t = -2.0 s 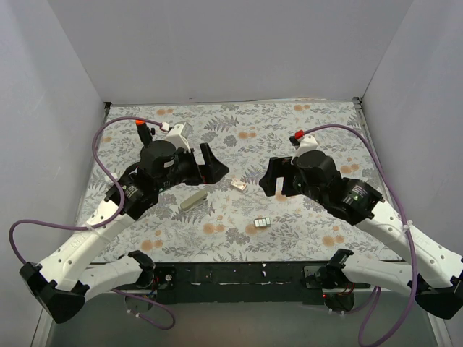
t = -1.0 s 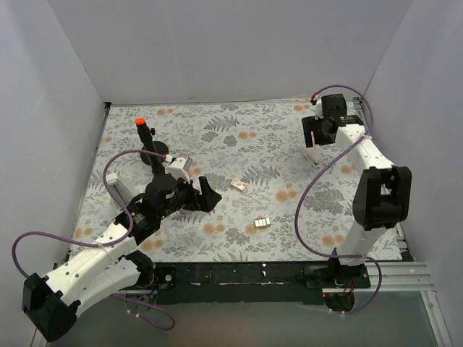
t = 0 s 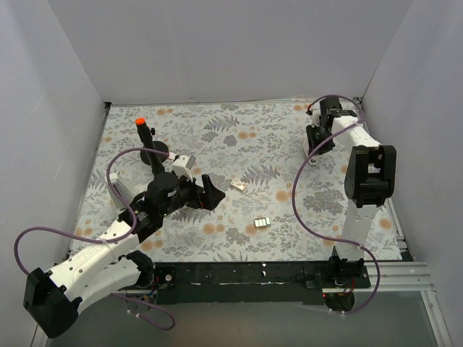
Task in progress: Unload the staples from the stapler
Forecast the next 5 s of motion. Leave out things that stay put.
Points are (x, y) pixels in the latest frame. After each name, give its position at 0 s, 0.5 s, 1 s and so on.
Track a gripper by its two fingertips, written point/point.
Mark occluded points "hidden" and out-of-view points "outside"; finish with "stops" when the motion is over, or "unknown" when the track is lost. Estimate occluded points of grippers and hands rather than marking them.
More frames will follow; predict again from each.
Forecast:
white stapler: (310, 152) (272, 164) (258, 167) (257, 169) (257, 172) (258, 173) (259, 174) (258, 175) (255, 172) (251, 173) (248, 178)
robot's left gripper: (203, 189)/(225, 193) (219, 180)/(235, 177) (235, 183)/(246, 179) (239, 184)/(251, 181) (246, 185)/(254, 183) (255, 190)/(257, 190) (258, 192)/(259, 192) (259, 189)/(260, 188) (258, 186)/(259, 185) (245, 192)/(246, 192) (240, 202)/(242, 202)
robot's right gripper: (311, 155)/(316, 155) (271, 170)/(275, 171) (260, 175)/(263, 176) (257, 176)/(260, 177) (257, 179)/(261, 180) (257, 185)/(262, 187) (253, 186)/(264, 187) (258, 179)/(268, 178) (261, 178)/(264, 177) (263, 164)/(268, 164) (261, 155)/(267, 154)

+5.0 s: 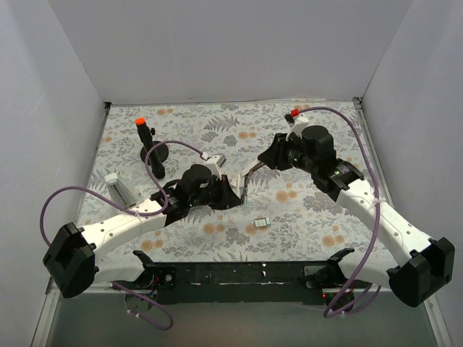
white stapler: (248, 178) (256, 190) (258, 197) (261, 199) (263, 200) (266, 198) (268, 189) (270, 191) (273, 183) (284, 179) (288, 160)
robot's left gripper: (240, 202)/(242, 202) (244, 210)/(246, 210) (239, 208)/(241, 210) (241, 209)/(243, 210) (242, 210)/(243, 211) (236, 201)/(246, 209) (228, 187)/(249, 199) (236, 188)/(252, 198) (235, 190)/(252, 199) (228, 192)/(248, 200) (224, 190)/(245, 197)
robot's right gripper: (261, 155)/(266, 154) (261, 161)/(274, 157) (256, 163)/(266, 160) (252, 188)/(259, 187) (254, 196)/(258, 196) (255, 190)/(259, 191) (261, 179)/(264, 180) (260, 186)/(264, 186) (264, 169)/(269, 167) (278, 173)/(284, 169) (282, 141)/(289, 139)

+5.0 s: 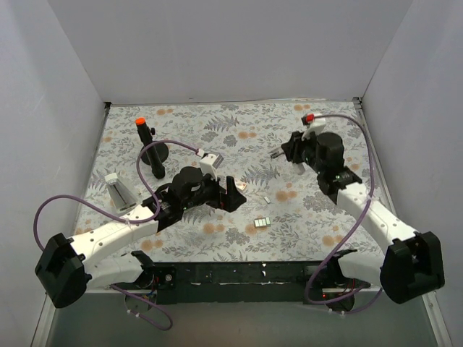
white stapler: (289, 157) (279, 189) (276, 189) (274, 189) (271, 191) (268, 188) (261, 169) (260, 160) (257, 160) (256, 164) (253, 174)
robot's left gripper: (225, 191)/(246, 198) (240, 186)/(252, 194) (247, 192)/(255, 200) (253, 198)/(254, 199) (260, 195)/(261, 196) (260, 198)/(262, 199) (258, 182)/(260, 181) (260, 173)/(261, 172) (256, 173)/(257, 173) (249, 186)/(250, 185) (250, 194)/(251, 194)
robot's right gripper: (283, 145)/(290, 143) (272, 180)/(277, 179) (266, 180)/(270, 180) (263, 178)/(268, 178) (264, 168)/(270, 168) (276, 141)/(287, 142) (265, 173)/(278, 169) (263, 174)/(273, 171) (261, 173)/(267, 171) (267, 156)/(270, 155) (255, 151)/(265, 147)

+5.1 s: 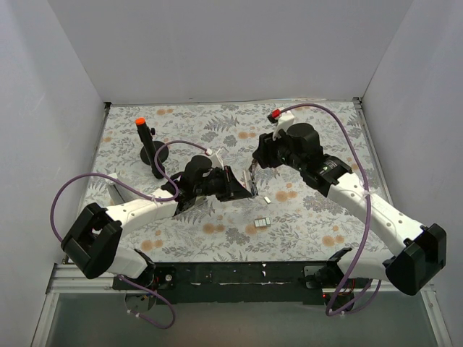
white stapler: (252, 176) (254, 172) (257, 163) (257, 160) (268, 154) (299, 148) (305, 158) (305, 160) (305, 160) hidden hidden
robot's left gripper: (250, 195)/(251, 195) (253, 192)/(254, 192) (255, 189)/(255, 189) (255, 187)/(256, 186) (246, 192)/(260, 183) (224, 186)/(244, 182) (202, 182)/(225, 179) (194, 185)/(218, 182) (183, 191)/(206, 179) (179, 198)/(196, 188) (181, 195)/(192, 189)
robot's right gripper: (254, 154)/(265, 149) (254, 158)/(273, 153) (256, 172)/(268, 169) (251, 175)/(256, 174) (261, 168)/(262, 167) (301, 159)/(303, 159) (305, 168)/(307, 168) (303, 163)/(312, 163) (293, 166)/(305, 164) (275, 169)/(286, 164) (274, 171)/(285, 166)

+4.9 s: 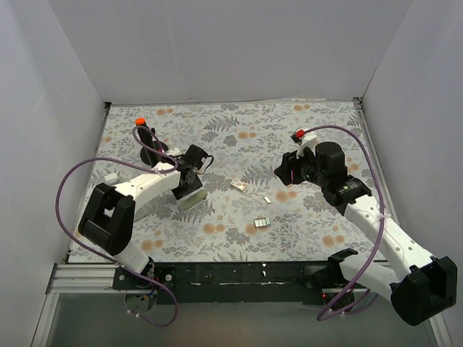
olive-beige stapler: (193, 200) (194, 201) (194, 200) (194, 200) (194, 201) (199, 194) (218, 160) (231, 166) stops
robot's left gripper: (181, 195)/(191, 189) (190, 197)/(199, 193) (185, 175)/(204, 166) (161, 163)/(183, 146) (159, 172)/(180, 156) (161, 173)/(183, 158) (189, 165)/(203, 156) (206, 178)/(213, 171) (220, 179)/(226, 174) stops
robot's right gripper: (275, 170)/(286, 165) (261, 181)/(271, 174) (228, 199)/(233, 186) (208, 201)/(207, 187) (202, 205)/(200, 192) (204, 202)/(204, 196) (224, 162)/(230, 158) (235, 171)/(241, 170) (233, 172)/(239, 171) stops

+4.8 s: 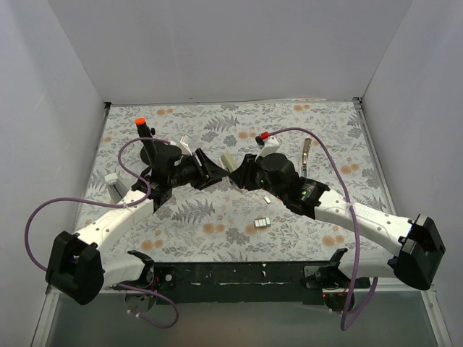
olive-beige stapler: (230, 168) (229, 170) (227, 172) (229, 178) (231, 183) (233, 188) (235, 188) (232, 181) (219, 176) (211, 173) (215, 189)
robot's left gripper: (222, 178)/(228, 173) (223, 179)/(228, 175) (225, 180)/(226, 179) (226, 187)/(228, 187) (227, 193)/(228, 192) (228, 203)/(229, 203) (229, 204)/(230, 204) (227, 196)/(229, 195) (214, 190)/(216, 189) (197, 188)/(200, 188) (202, 200)/(204, 200)
robot's right gripper: (231, 174)/(238, 173) (229, 176)/(235, 175) (229, 180)/(236, 179) (243, 164)/(249, 163) (240, 164)/(246, 163) (238, 160)/(245, 156) (247, 143)/(260, 141) (252, 151)/(267, 150) (243, 171)/(258, 169) (254, 185)/(268, 183) (263, 188)/(276, 186)

